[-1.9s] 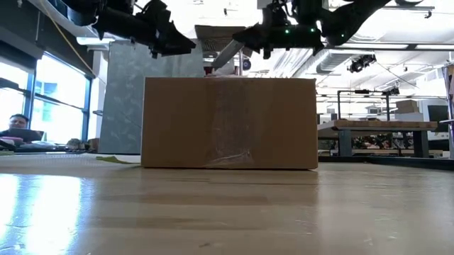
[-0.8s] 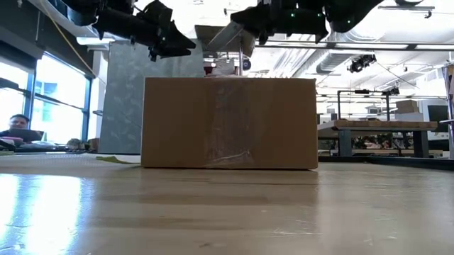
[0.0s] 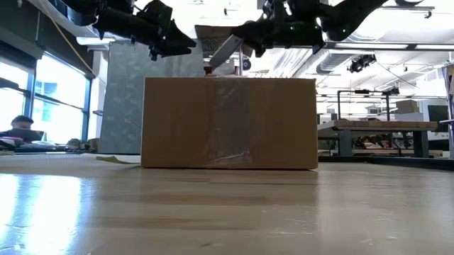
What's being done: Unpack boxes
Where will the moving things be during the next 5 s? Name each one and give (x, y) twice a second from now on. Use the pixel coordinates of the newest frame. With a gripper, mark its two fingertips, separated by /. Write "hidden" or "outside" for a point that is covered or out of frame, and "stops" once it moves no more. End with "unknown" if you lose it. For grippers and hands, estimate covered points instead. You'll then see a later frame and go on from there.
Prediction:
brown cardboard box: (230, 123) (230, 123) (231, 123) (242, 122) (277, 119) stops
grey box cutter: (227, 50) (228, 52) (231, 52) (238, 42) (246, 46) (242, 51) (228, 53) (221, 59) stops
robot's left gripper: (190, 45)/(194, 39) (192, 43)/(195, 37) (184, 74)/(184, 74) (197, 98)/(197, 98) (210, 71)/(210, 71) (214, 66)/(213, 60) (204, 83)/(200, 76) (201, 89)/(198, 82) stops
robot's right gripper: (230, 30)/(229, 32) (230, 32)/(229, 34) (230, 34)/(229, 37) (242, 14)/(241, 17) (248, 24)/(247, 27) (248, 25)/(248, 28) (232, 33)/(232, 36) (216, 46)/(217, 48) (215, 50)/(215, 52) stops

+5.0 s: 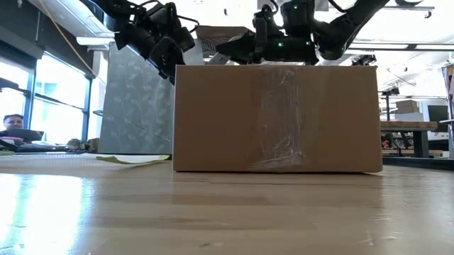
grey box cutter: (219, 60) (219, 62) (220, 63) (220, 59) (220, 60) (225, 64) (230, 67) (233, 69) (228, 66) (226, 63) (230, 60)
robot's left gripper: (201, 90)/(197, 83) (200, 90)/(197, 84) (201, 90)/(197, 83) (201, 90)/(197, 83) (201, 90)/(197, 83) (200, 91)/(196, 84) (199, 91)/(195, 84) (201, 74)/(199, 69) (212, 64)/(213, 61) (217, 73)/(218, 72) (220, 69)/(221, 68)
robot's right gripper: (214, 48)/(214, 50) (216, 52)/(217, 54) (217, 49)/(218, 51) (217, 46)/(217, 48) (216, 50)/(217, 52) (220, 60)/(220, 62) (228, 67)/(228, 68) (228, 63)/(228, 64) (226, 61)/(225, 61) (225, 60)/(224, 60) (228, 57)/(227, 59)

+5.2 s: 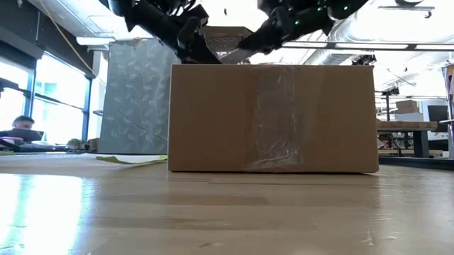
grey box cutter: (231, 58) (223, 42) (224, 31) (222, 34) (220, 36) (219, 38) (219, 35) (219, 32) (219, 34) (218, 42) (217, 49)
robot's left gripper: (220, 63)/(221, 62) (216, 43)/(217, 41) (219, 35)/(220, 32) (221, 28)/(221, 26) (220, 30)/(221, 28) (217, 41)/(218, 37) (195, 51)/(198, 45) (193, 56)/(197, 49) (194, 55)/(197, 48) (202, 74)/(202, 69) (204, 90)/(203, 85)
robot's right gripper: (238, 45)/(237, 47) (253, 51)/(252, 56) (238, 26)/(235, 40) (219, 4)/(215, 19) (215, 12)/(214, 19) (212, 25)/(212, 29) (211, 19)/(211, 23) (212, 17)/(212, 21) (213, 21)/(213, 24) (209, 33)/(209, 36) (203, 47)/(204, 50)

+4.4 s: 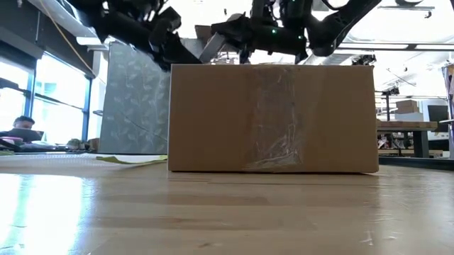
brown cardboard box: (272, 118) (274, 119) (275, 119) (276, 119) (274, 118) (271, 119) (268, 119) (266, 120) (257, 120) stops
grey box cutter: (218, 40) (217, 47) (216, 54) (215, 60) (215, 62) (223, 61) (233, 60) (243, 59) (252, 62) (267, 64) (289, 64)
robot's left gripper: (200, 66)/(201, 60) (204, 89)/(203, 85) (203, 91)/(203, 86) (201, 94)/(200, 89) (199, 97)/(197, 92) (199, 97)/(197, 92) (197, 99)/(195, 94) (192, 101)/(191, 98) (183, 100)/(182, 97) stops
robot's right gripper: (210, 26)/(210, 30) (204, 48)/(204, 51) (203, 50)/(203, 53) (203, 54)/(203, 57) (202, 57)/(203, 59) (207, 58)/(208, 61) (211, 61)/(212, 63) (230, 61)/(230, 62) (242, 68)/(242, 69) (258, 71)/(258, 72) (281, 73)/(281, 73)

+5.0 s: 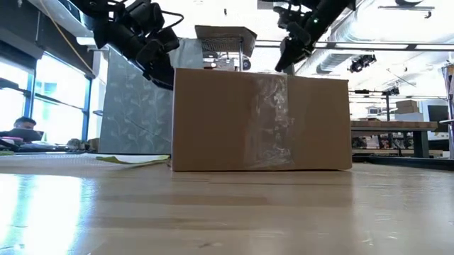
grey box cutter: (289, 64) (276, 52) (263, 40) (245, 44) (242, 51) (242, 50) (240, 58) (244, 63) (247, 68) (250, 72) (250, 73)
robot's left gripper: (182, 100)/(181, 96) (180, 95)/(178, 90) (191, 39)/(192, 32) (221, 48)/(223, 40) (237, 48)/(238, 39) (241, 47)/(241, 44) (238, 56)/(238, 54) (234, 62)/(234, 60) (224, 77)/(225, 75) (226, 76)/(226, 74) (229, 70)/(229, 68)
robot's right gripper: (281, 73)/(281, 73) (291, 64)/(292, 64) (263, 16)/(263, 19) (243, 28)/(244, 31) (239, 35)/(239, 38) (239, 35)/(239, 38) (243, 46)/(244, 54) (251, 37)/(252, 46) (249, 49)/(246, 57) (242, 65)/(239, 72) (242, 70)/(241, 72)

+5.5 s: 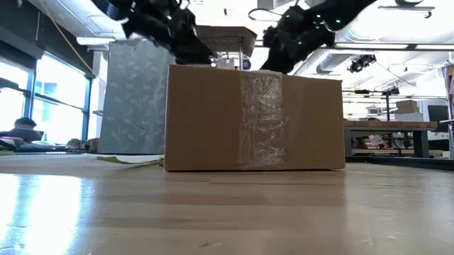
brown cardboard box: (253, 121) (254, 121) (244, 121) (232, 120) (232, 119) stops
grey box cutter: (262, 77) (291, 80) (294, 71) (290, 59) (295, 70) (303, 86) (329, 74) (356, 61) (382, 48) (369, 49) (366, 46)
bubble wrap sheet with yellow-green tape: (79, 163) (79, 163) (79, 163) (79, 163) (76, 162) (71, 161) (69, 159) (67, 158) stops
robot's left gripper: (209, 56)/(210, 49) (163, 92)/(167, 91) (193, 101)/(194, 101) (193, 60)/(193, 60) (171, 64)/(171, 64) (175, 87)/(175, 87) (179, 67)/(179, 67) (181, 65)/(181, 65) (222, 49)/(222, 49) (234, 47)/(234, 47) (214, 56)/(214, 55)
robot's right gripper: (252, 78)/(253, 80) (286, 76)/(287, 77) (286, 90)/(287, 93) (280, 51)/(282, 54) (290, 92)/(292, 93) (287, 103)/(288, 105) (299, 50)/(300, 53) (351, 20)/(349, 28) (368, 46)/(368, 53) (359, 45)/(358, 52) (357, 39)/(356, 46)

